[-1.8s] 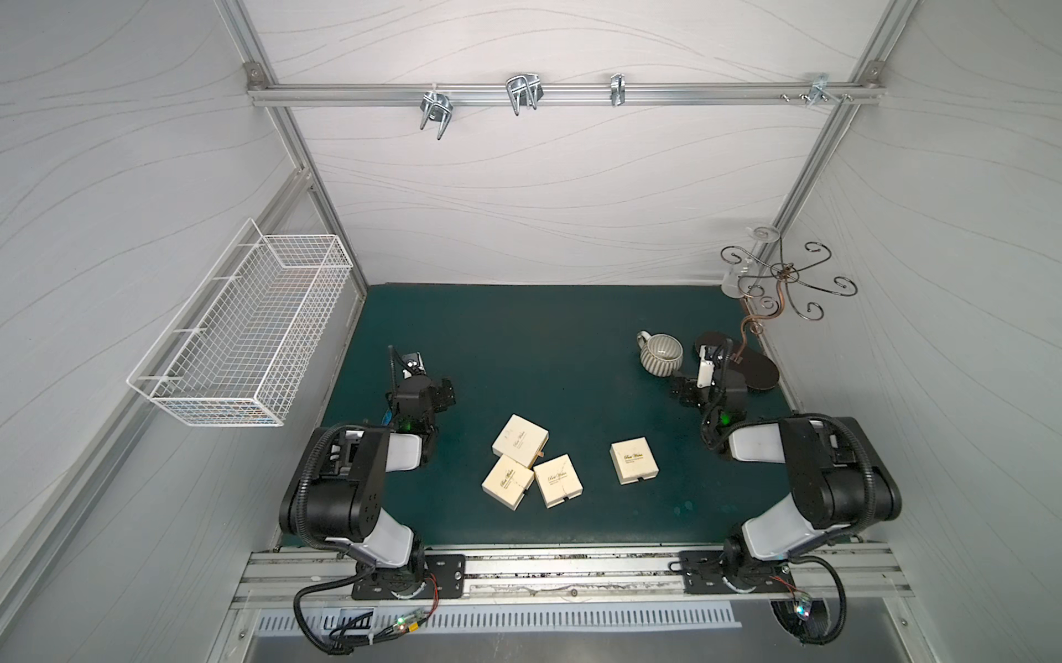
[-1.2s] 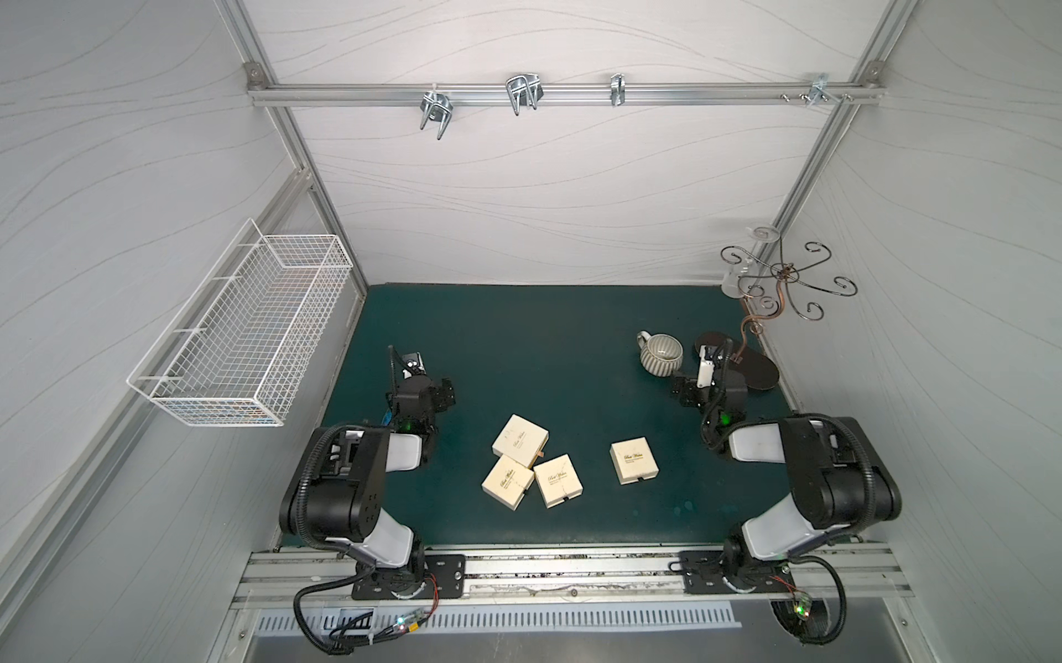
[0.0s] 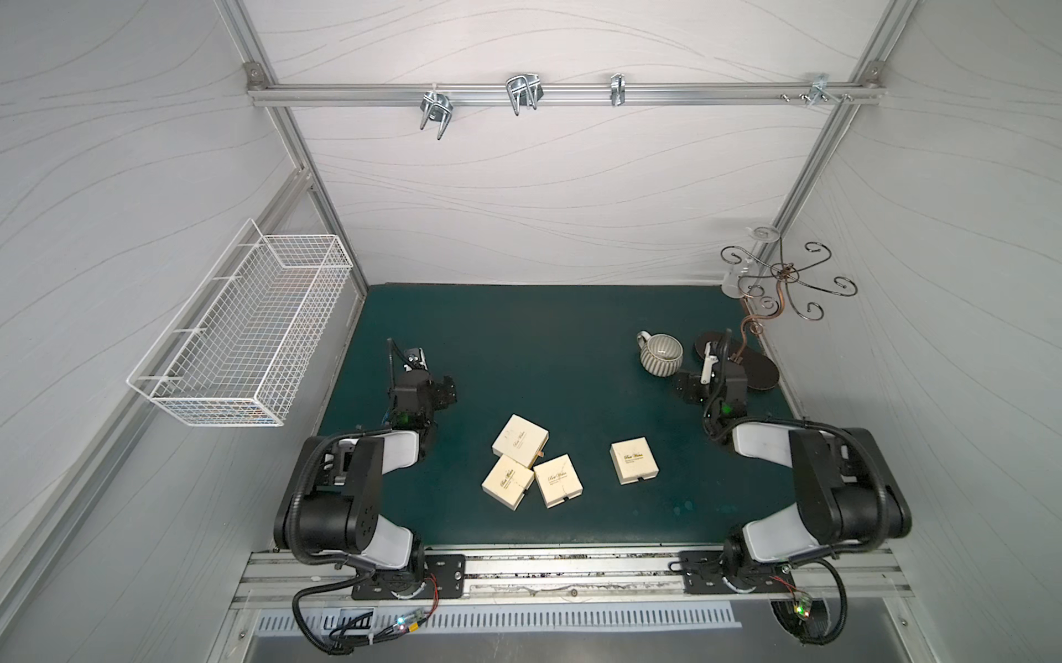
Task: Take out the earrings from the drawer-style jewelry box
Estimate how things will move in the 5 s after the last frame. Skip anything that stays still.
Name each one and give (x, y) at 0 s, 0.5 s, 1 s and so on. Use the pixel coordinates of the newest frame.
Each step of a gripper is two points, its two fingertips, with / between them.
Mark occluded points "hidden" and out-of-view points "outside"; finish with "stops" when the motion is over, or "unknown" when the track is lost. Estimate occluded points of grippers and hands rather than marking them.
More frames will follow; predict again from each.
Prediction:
cream jewelry box sleeve: (634, 461) (634, 461) (634, 461) (632, 459) (621, 450) (607, 440) (596, 431) (596, 433) (588, 417) (582, 408) (582, 408)
left gripper: (412, 368)/(426, 368) (443, 343)/(460, 346) (534, 385)/(549, 375) (537, 389)/(552, 377) (539, 388)/(554, 376) (540, 386)/(556, 374) (552, 391)/(569, 379) (578, 424)/(593, 417) (575, 414)/(592, 405) (570, 403)/(587, 395) (569, 401)/(584, 394)
right gripper: (700, 370)/(715, 366) (702, 361)/(719, 356) (650, 418)/(660, 401) (637, 451)/(645, 433) (631, 447)/(639, 430) (628, 435)/(635, 417) (639, 427)/(646, 410) (622, 434)/(627, 419) (610, 421)/(613, 407) (613, 414)/(617, 401) (624, 415)/(629, 401)

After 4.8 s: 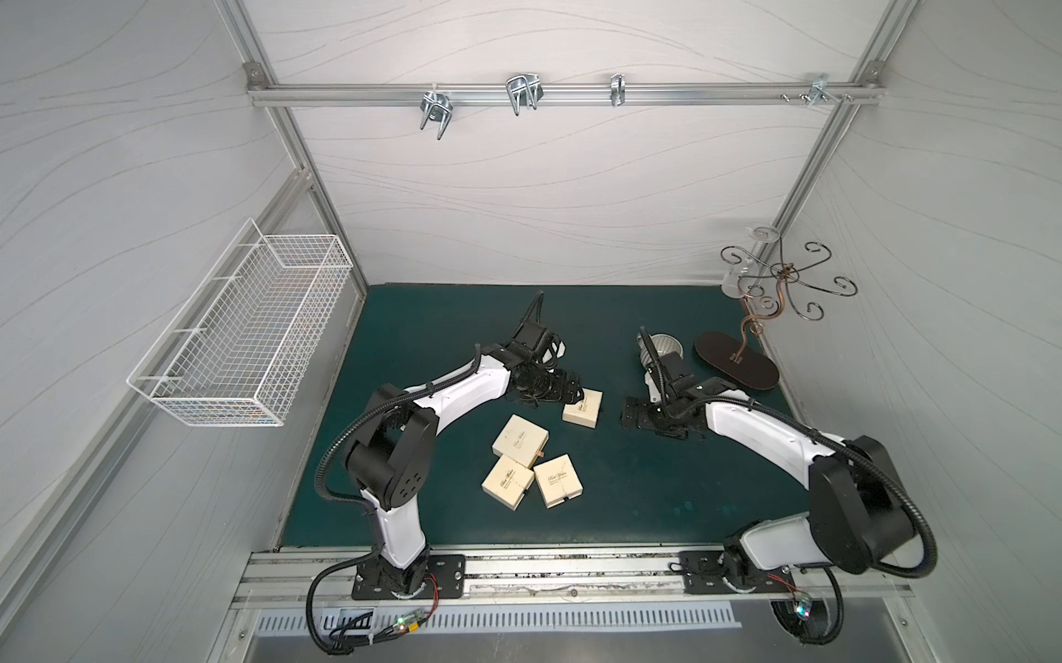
right gripper: (629, 416)/(634, 403) (616, 413)/(621, 399) (606, 404)/(611, 394) (604, 404)/(609, 396) (604, 406)/(608, 399) stops

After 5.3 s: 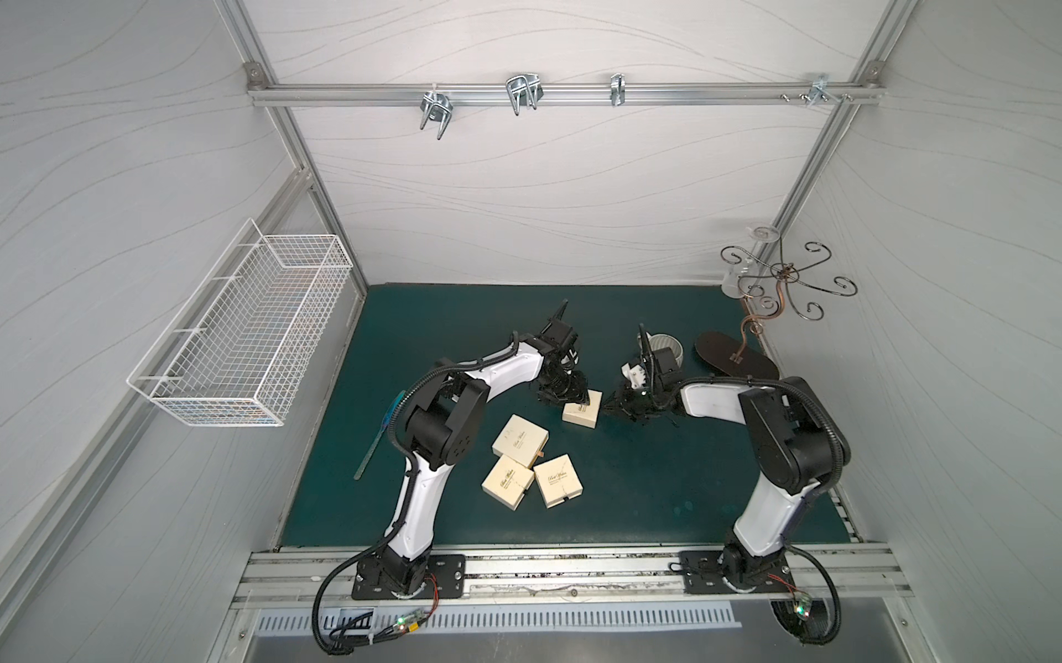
cream drawer with black lining: hidden hidden hidden hidden (597, 413) (603, 415) (612, 418) stops
right gripper: (602, 409)/(604, 404) (602, 409)/(604, 404) (607, 411)/(608, 406) (610, 412)/(612, 408) (615, 415)/(617, 410) (621, 416)/(623, 411) (631, 420)/(632, 415) stops

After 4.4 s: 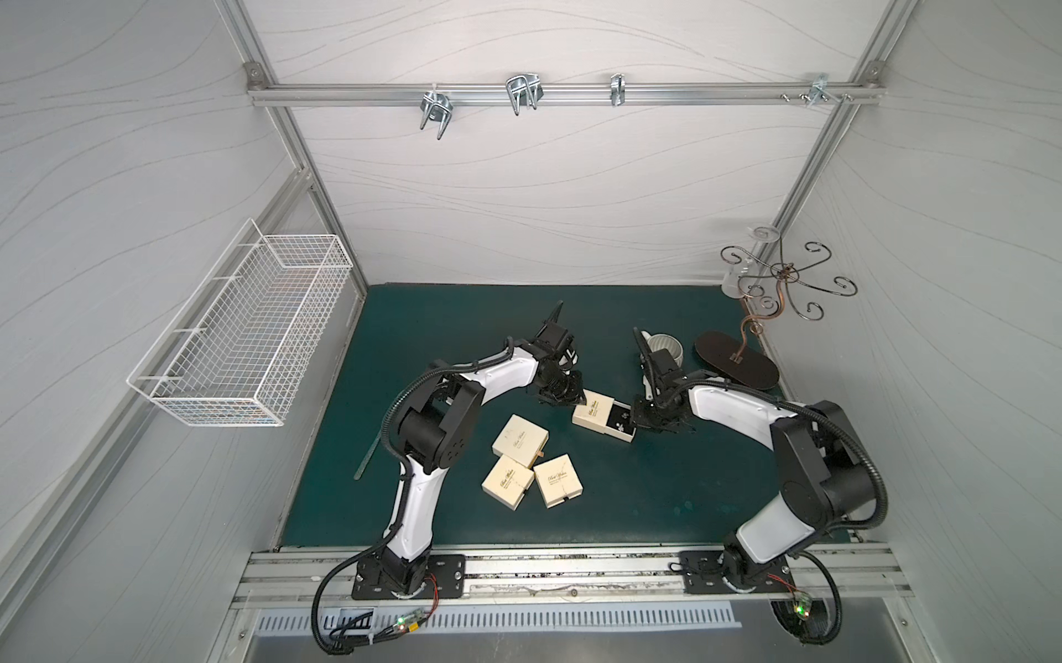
right gripper: (634, 423)/(636, 418) (632, 421)/(634, 416) (639, 411)/(642, 404) (622, 415)/(627, 411) stops

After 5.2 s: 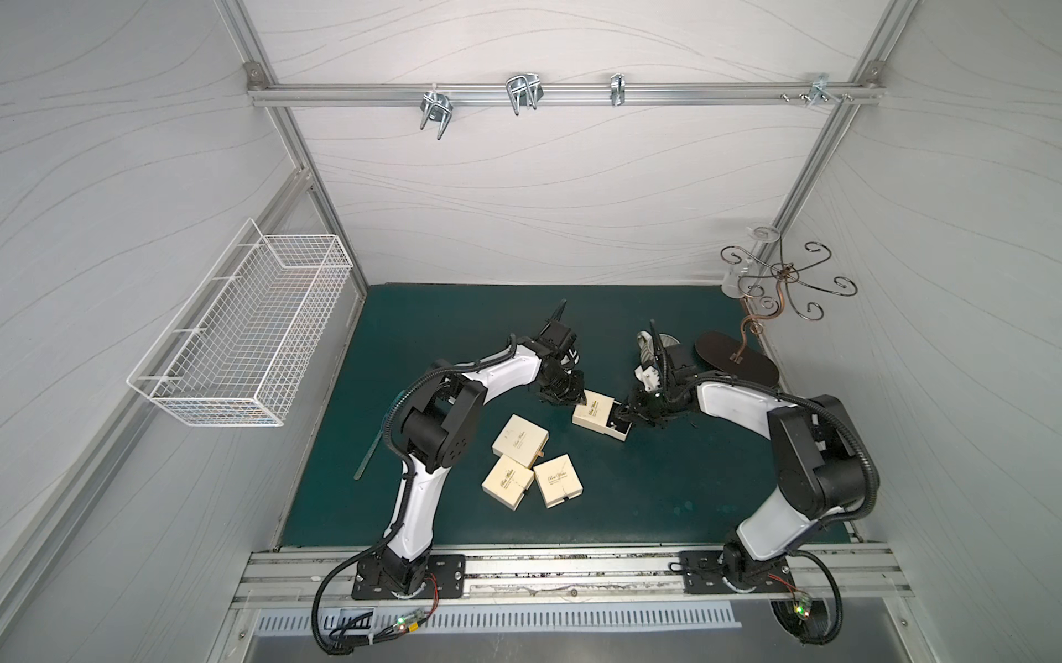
right gripper: (619, 416)/(621, 411) (622, 414)/(623, 411) (616, 413)/(618, 410) (619, 405)/(621, 402) (672, 411)/(673, 408) (668, 420)/(670, 416) (664, 423)/(667, 416) (633, 424)/(636, 417) (618, 424)/(621, 418) (611, 424)/(614, 418) (609, 424)/(614, 419)

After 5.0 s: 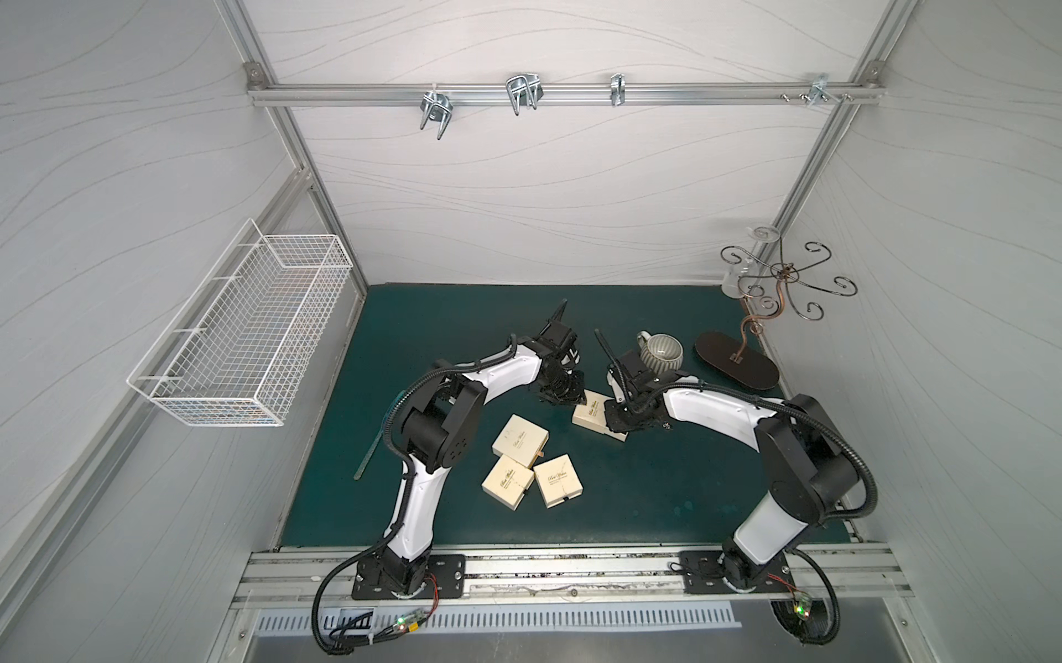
right gripper: (609, 424)/(614, 419) (609, 424)/(612, 421) (622, 423)/(624, 420) (630, 420)/(632, 416) (652, 404)/(654, 401) (670, 414)/(672, 411) (665, 426)/(667, 423) (657, 423)/(658, 418) (646, 420)/(648, 415) (640, 424)/(642, 419) (637, 426)/(639, 421)

